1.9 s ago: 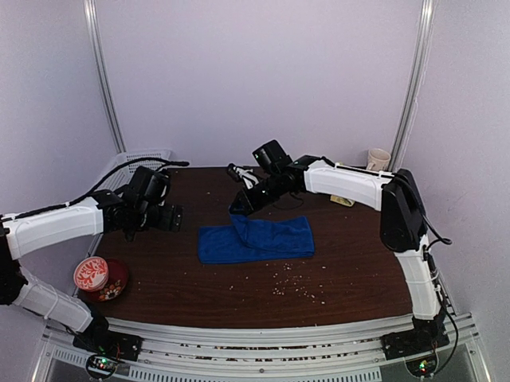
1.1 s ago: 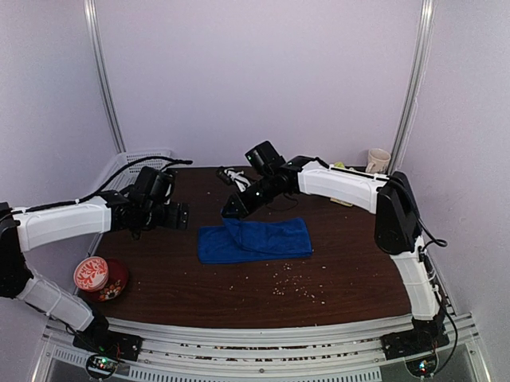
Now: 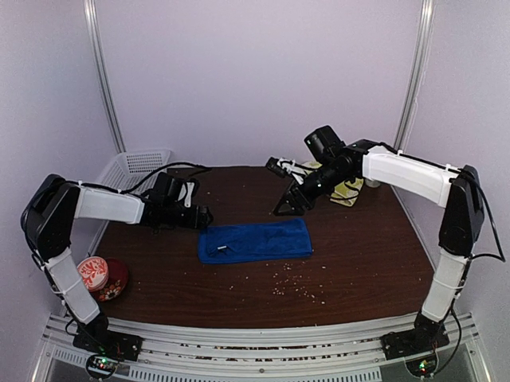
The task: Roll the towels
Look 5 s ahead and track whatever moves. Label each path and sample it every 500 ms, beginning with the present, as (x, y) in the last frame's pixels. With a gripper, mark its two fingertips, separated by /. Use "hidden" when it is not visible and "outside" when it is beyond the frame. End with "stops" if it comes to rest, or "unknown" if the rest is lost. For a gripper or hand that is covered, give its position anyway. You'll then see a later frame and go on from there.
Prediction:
robot's left gripper: (193, 218)/(213, 219) (207, 227)/(220, 227) (204, 230)/(217, 229) (207, 230)/(217, 229) (210, 231)/(215, 230) (208, 226)/(211, 226) (203, 228)/(205, 228) (199, 226)/(209, 227) (192, 224)/(209, 234) (203, 238)/(215, 254) (210, 240)/(218, 256)
robot's right gripper: (275, 213)/(282, 202) (294, 214)/(300, 206) (293, 215)/(299, 206) (293, 214)/(299, 206) (293, 214)/(298, 206) (292, 215)/(298, 207) (292, 215)/(298, 207) (289, 220)/(294, 212) (288, 228)/(295, 219) (292, 236)/(300, 230) (292, 242)/(300, 237)

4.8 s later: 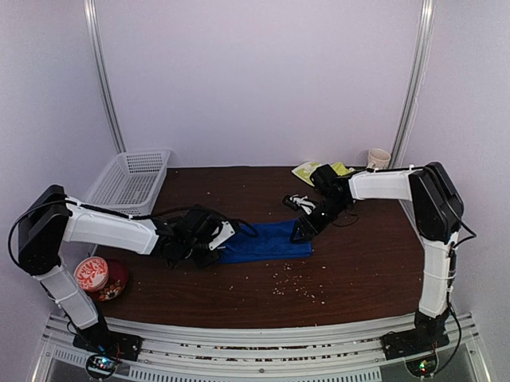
robot's left gripper: (207, 237)/(217, 254) (210, 244)/(216, 258) (211, 249)/(212, 251) (210, 243)/(210, 244) (214, 251)/(214, 252) (202, 242)/(209, 269) (175, 190)/(200, 206) (199, 215)/(215, 220) (207, 220)/(221, 223) (211, 229)/(222, 231) (215, 229)/(220, 230)
robot's right gripper: (292, 241)/(300, 235) (294, 244)/(301, 238) (296, 246)/(303, 241) (302, 244)/(309, 239) (305, 244)/(311, 239) (307, 244)/(313, 239) (307, 245)/(312, 240) (306, 242)/(311, 236) stops

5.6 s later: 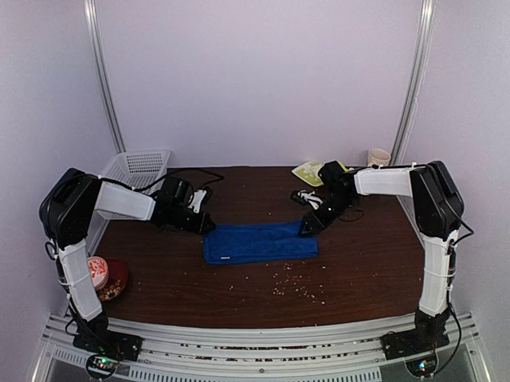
robot's left gripper: (214, 227)/(214, 227) (213, 224)/(214, 224) (210, 223)/(211, 223) (206, 222)/(209, 223) (191, 218)/(209, 225) (186, 235)/(207, 236) (194, 248)/(210, 241) (200, 248)/(214, 240) (200, 253)/(212, 244) (204, 251)/(213, 245) (206, 252)/(209, 250)
robot's right gripper: (300, 234)/(307, 229) (295, 229)/(303, 224) (295, 232)/(303, 227) (294, 231)/(302, 226) (293, 237)/(300, 231) (295, 236)/(301, 229) (292, 241)/(298, 234) stops

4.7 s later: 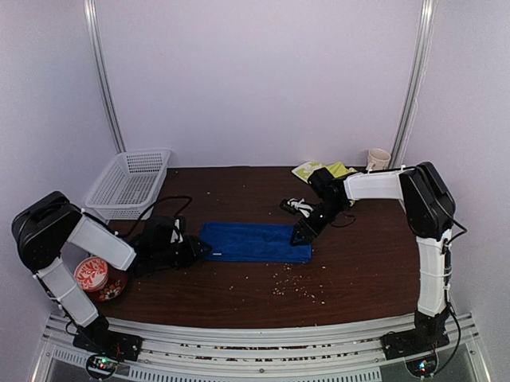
robot's left gripper: (204, 252)/(211, 247) (207, 252)/(207, 251) (201, 244)/(201, 244) (196, 259)/(203, 255) (185, 239)/(207, 230) (218, 218)/(225, 217) (223, 229)/(229, 229) (222, 227)/(230, 227) (209, 218)/(235, 220) (204, 224)/(223, 225) (204, 244)/(217, 244)
robot's right gripper: (292, 244)/(298, 237) (292, 244)/(299, 237) (292, 244)/(299, 237) (293, 244)/(299, 237) (297, 248)/(302, 240) (300, 252)/(302, 249) (300, 259)/(302, 257) (308, 268)/(309, 265) (302, 247)/(305, 243) (291, 229)/(295, 226) (290, 232)/(294, 230)

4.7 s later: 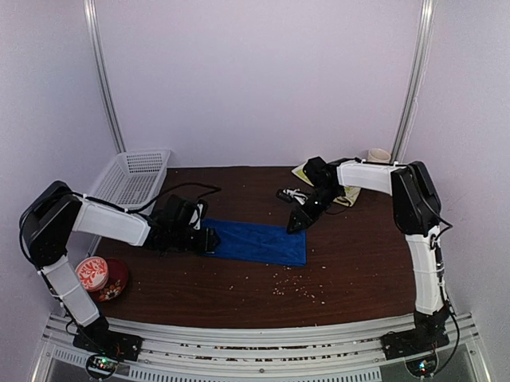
blue towel: (251, 243) (251, 242) (254, 241) (265, 251) (269, 255) (269, 255) (269, 251) (272, 234) (274, 224) stops
robot's left gripper: (205, 240)/(220, 241) (205, 246)/(216, 247) (201, 242)/(223, 244) (199, 217)/(226, 219) (195, 215)/(222, 218) (183, 227)/(211, 229) (173, 231)/(201, 231) (174, 230)/(202, 232) (184, 218)/(212, 224) (253, 204)/(264, 204) (271, 223)/(277, 221)
robot's right gripper: (289, 232)/(293, 229) (294, 233)/(299, 231) (296, 232)/(301, 229) (306, 248)/(311, 245) (301, 240)/(307, 232) (253, 214)/(262, 203) (245, 219)/(255, 207) (258, 205)/(272, 191) (282, 177)/(300, 161) (275, 180)/(283, 175) (279, 197)/(285, 196)

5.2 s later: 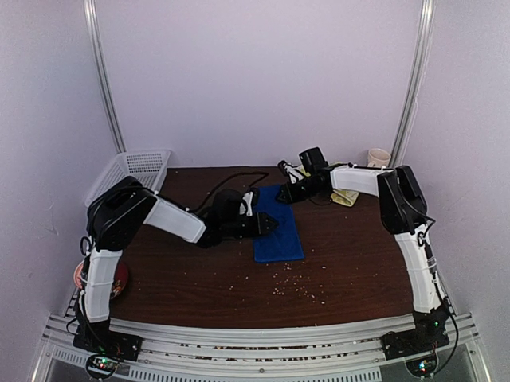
robot's left gripper: (271, 225)/(278, 224) (261, 231)/(269, 229) (255, 233)/(265, 232) (250, 234)/(260, 233) (224, 186)/(253, 196) (234, 209)/(245, 241) (257, 244)/(253, 272) (260, 250)/(257, 264) (260, 258)/(259, 259) stops
robot's right gripper: (277, 199)/(283, 197) (277, 204)/(283, 203) (278, 204)/(284, 202) (278, 204)/(285, 202) (289, 185)/(300, 175) (320, 223)/(330, 194) (321, 240)/(325, 209) (321, 239)/(323, 209) (322, 259)/(318, 230) (312, 272)/(307, 246) (302, 269)/(297, 246)

